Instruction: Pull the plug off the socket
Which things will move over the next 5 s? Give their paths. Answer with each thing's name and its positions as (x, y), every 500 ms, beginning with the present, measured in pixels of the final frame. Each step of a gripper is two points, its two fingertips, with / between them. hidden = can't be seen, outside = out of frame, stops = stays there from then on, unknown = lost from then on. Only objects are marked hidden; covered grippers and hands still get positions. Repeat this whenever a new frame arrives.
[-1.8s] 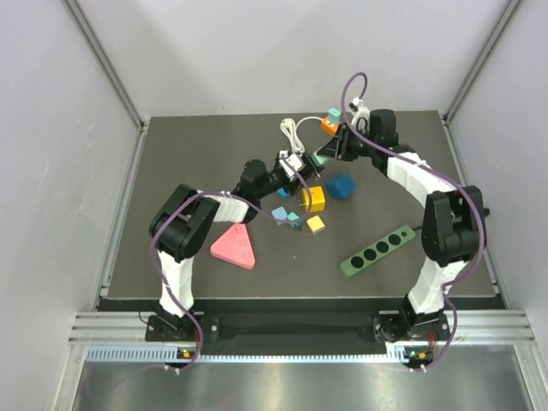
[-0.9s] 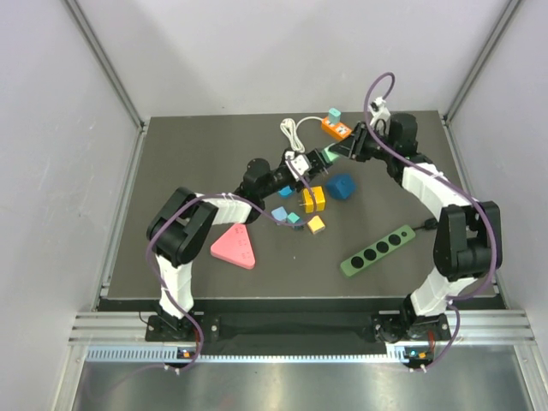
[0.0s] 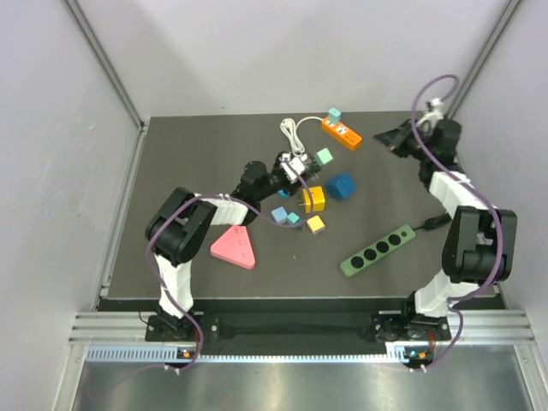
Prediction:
green plug: (324, 157) (311, 160) (296, 161) (295, 162) (295, 162) (303, 160) (319, 151) (334, 196) (337, 222) (336, 234) (335, 236)
black cube socket: (310, 165) (298, 170) (285, 172) (283, 174) (283, 173) (279, 177) (256, 179) hidden (223, 193) stops
robot's left gripper: (298, 160)/(309, 176) (285, 166)/(297, 180) (272, 171)/(285, 185) (270, 172)/(284, 186) (272, 170)/(285, 184) (270, 175)/(283, 188) (241, 174)/(259, 181) (210, 188)/(228, 188) (212, 196)/(229, 194) (207, 194)/(233, 191) (214, 171)/(240, 163)
robot's right gripper: (373, 136)/(374, 137) (356, 125)/(361, 126) (308, 144)/(319, 144) (300, 148)/(307, 148) (286, 159)/(291, 159) (298, 156)/(301, 156) (313, 143)/(317, 143) (327, 193)/(331, 193) (331, 223)/(335, 223) (328, 222)/(336, 224) (334, 196)/(356, 198)

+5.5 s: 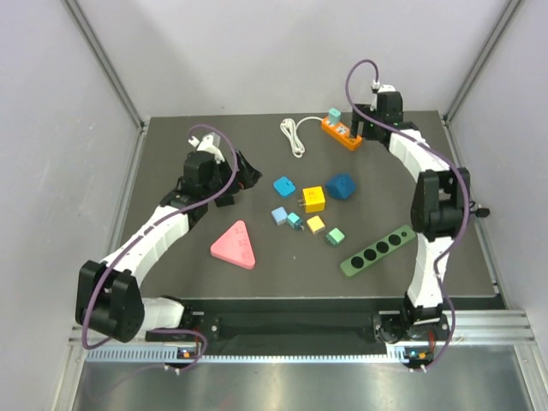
orange power strip: (342, 134) (341, 134) (340, 133) (343, 144) (349, 173) (343, 189) stops
light teal plug: (334, 116) (334, 116) (334, 115) (338, 125) (347, 152) (342, 166) (342, 168) hidden hidden hidden hidden
dark blue cube socket: (341, 186) (341, 186) (341, 186) (341, 186) (337, 189) (327, 196) stops
robot's left gripper: (237, 182)/(260, 174) (240, 188)/(263, 182) (245, 188)/(265, 183) (252, 188)/(270, 183) (296, 176)/(315, 174) (313, 169)/(332, 164) (328, 162)/(351, 160) (328, 172)/(352, 171) (332, 170)/(347, 169) (338, 168)/(347, 168) (341, 171)/(350, 171)
robot's right gripper: (351, 132)/(376, 133) (344, 147)/(367, 144) (343, 143)/(354, 140) (345, 153)/(357, 150) (350, 189)/(363, 188) (342, 200)/(360, 198) (368, 190)/(391, 199) (372, 205)/(394, 217) (371, 205)/(393, 216) (364, 208)/(387, 219) (356, 193)/(373, 204)

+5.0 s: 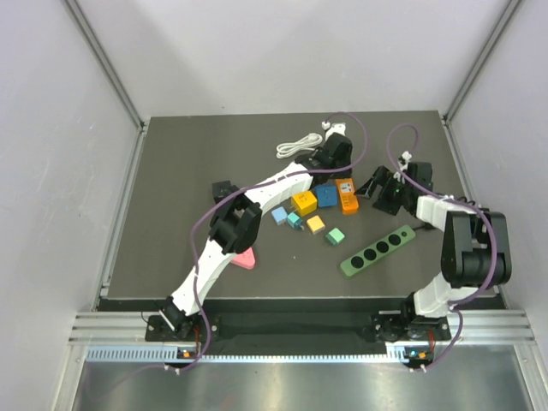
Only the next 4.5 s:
orange power strip: (345, 191) (350, 190) (351, 186) (352, 183) (352, 181) (351, 176) stops
robot's left gripper: (341, 171)/(350, 171) (347, 173)/(355, 172) (348, 166)/(356, 166) (343, 164)/(351, 164) (286, 172)/(295, 175) (260, 202)/(268, 205) (259, 198)/(266, 201) (250, 191)/(277, 199) (246, 232)/(268, 232) (245, 250)/(258, 249)
robot's right gripper: (356, 193)/(373, 204) (351, 186)/(360, 194) (353, 180)/(358, 185) (354, 179)/(359, 182) (353, 177)/(358, 181) (351, 169)/(357, 173) (346, 154)/(358, 160) (352, 136)/(376, 143) (345, 212)/(374, 214) (349, 246)/(372, 251)

